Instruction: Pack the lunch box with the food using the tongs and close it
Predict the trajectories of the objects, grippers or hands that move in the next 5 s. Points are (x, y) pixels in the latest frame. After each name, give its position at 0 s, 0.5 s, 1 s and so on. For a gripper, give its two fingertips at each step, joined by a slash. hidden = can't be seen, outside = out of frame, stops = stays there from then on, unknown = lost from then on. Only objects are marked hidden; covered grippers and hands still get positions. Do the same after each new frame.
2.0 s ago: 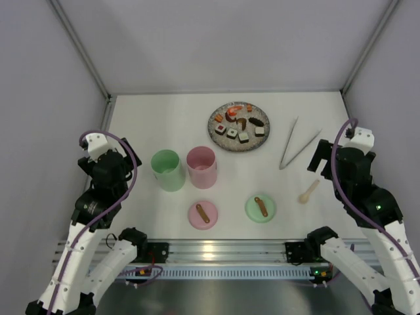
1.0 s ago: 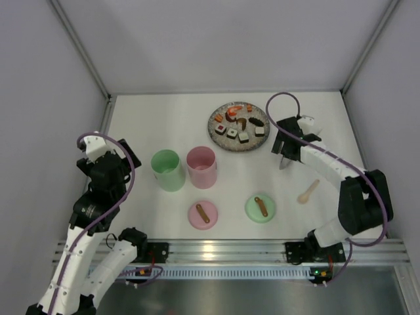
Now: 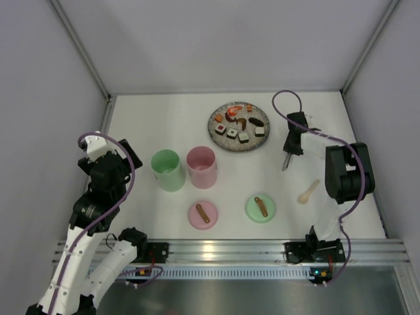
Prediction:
metal tongs: (293, 146) (286, 138) (280, 133) (276, 130) (270, 124) (267, 123) (270, 123) (270, 126) (270, 126) (271, 118) (253, 115)
dark sea cucumber piece: (256, 121) (256, 121) (256, 121) (256, 121) (256, 121) (256, 121) (256, 121) (256, 121) (256, 121) (259, 114) (237, 106)
robot's right gripper: (290, 151)/(293, 152) (281, 136)/(284, 136) (275, 137)/(283, 137) (271, 133)/(280, 132) (267, 127)/(276, 125) (267, 128)/(275, 124) (271, 127)/(278, 122) (271, 131)/(277, 127) (272, 130)/(276, 127) (273, 123)/(277, 122) (256, 119)/(261, 116)

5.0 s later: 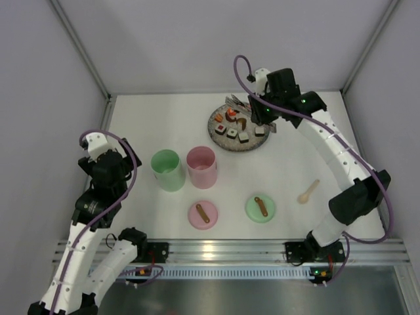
metal tongs: (251, 115) (231, 136) (226, 158) (228, 157) (238, 132) (263, 110) (258, 109) (258, 112) (259, 113) (256, 114) (236, 133)
dark sea cucumber piece: (235, 105) (212, 128) (204, 151) (204, 164) (200, 171) stops
small striped meat piece: hidden hidden (249, 108) (249, 108) hidden (249, 108) (249, 108) (249, 108) (250, 106) (243, 104) (214, 118)
robot's right gripper: (254, 119)/(258, 117) (227, 144)/(231, 140) (230, 164)/(234, 159) (229, 167)/(236, 159) (239, 139)/(247, 133) (263, 114)/(273, 112) (256, 110)/(264, 109) (254, 118)/(261, 116) (257, 117)/(262, 116) (258, 116)/(263, 115) (239, 137)/(243, 134)

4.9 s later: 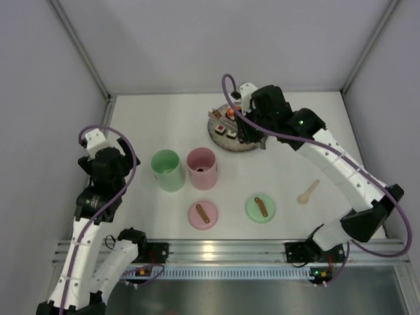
metal tongs: (237, 129) (230, 156) (232, 157) (246, 125) (245, 118) (245, 120) (243, 119) (241, 115) (231, 118) (229, 149) (230, 161)
small striped meat piece: (215, 114) (204, 144) hidden hidden hidden hidden hidden hidden hidden hidden hidden
dark red octopus tentacle: (230, 118) hidden hidden (230, 118) (230, 118) (230, 118) (229, 116) (228, 111) (213, 110) (206, 142) (206, 161)
robot's right gripper: (239, 135)/(244, 132) (233, 163)/(237, 159) (232, 167)/(239, 160) (248, 130)/(255, 127) (245, 118)/(252, 116) (242, 123)/(248, 121) (242, 127)/(247, 125) (242, 123)/(246, 122) (234, 120)/(238, 118) (230, 157)/(234, 153) (233, 172)/(240, 164)

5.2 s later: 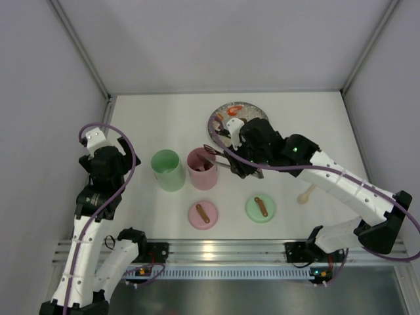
metal tongs: (231, 163) (243, 145) (254, 127) (254, 128) (252, 129) (251, 122) (247, 126) (235, 147) (233, 161) (238, 145) (251, 114)
brown curled shrimp: (241, 123) (241, 123) (241, 123) (241, 123) (240, 121) (238, 114) (223, 114) (199, 135) (199, 158) (203, 167) (203, 167)
robot's right gripper: (233, 169)/(239, 162) (255, 132)/(264, 128) (257, 128)/(265, 126) (254, 133)/(262, 131) (254, 137)/(259, 136) (253, 120)/(257, 119) (253, 123)/(258, 121) (235, 157)/(239, 153) (234, 168)/(241, 161) (237, 153)/(244, 148) (249, 120)/(257, 118)

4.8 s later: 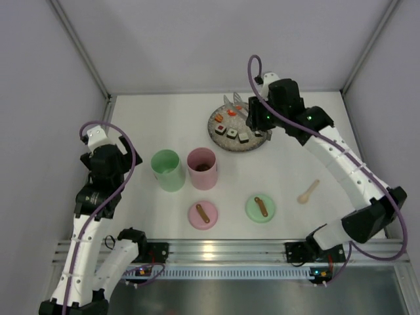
metal tongs: (249, 117) (256, 107) (258, 112) (256, 113) (254, 115) (253, 115) (251, 114) (254, 116) (250, 121) (245, 129) (238, 144)
red-orange shrimp: (234, 110) (234, 110) (234, 110) (231, 108) (226, 110) (225, 110) (223, 109) (225, 112) (219, 114) (209, 118) (198, 133)
robot's right gripper: (248, 122)/(257, 120) (255, 112)/(263, 109) (259, 119)/(265, 115) (258, 119)/(263, 114) (256, 123)/(260, 119) (255, 122)/(259, 117) (254, 119)/(257, 116) (256, 122)/(259, 119) (259, 115)/(262, 113) (261, 120)/(265, 118) (240, 152)/(243, 148)

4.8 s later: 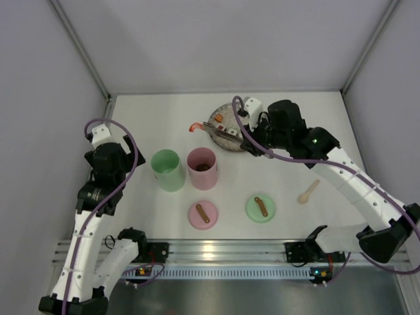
metal tongs: (238, 140) (240, 154) (241, 164) (242, 140) (241, 119) (235, 115) (234, 119) (234, 123) (242, 122) stops
red-orange shrimp: (196, 127) (200, 145) (205, 163) (206, 167) stops
orange salmon piece: (219, 118) (219, 118) (219, 118) (219, 118) (219, 118) (219, 118) (219, 118) (220, 118) (227, 113) stops
robot's right gripper: (242, 145)/(245, 142) (245, 169)/(248, 165) (245, 172)/(250, 165) (247, 145)/(253, 141) (245, 125)/(251, 122) (236, 119)/(243, 114) (235, 123)/(242, 118) (237, 130)/(243, 124) (241, 130)/(248, 125) (240, 127)/(247, 122) (239, 126)/(246, 122)

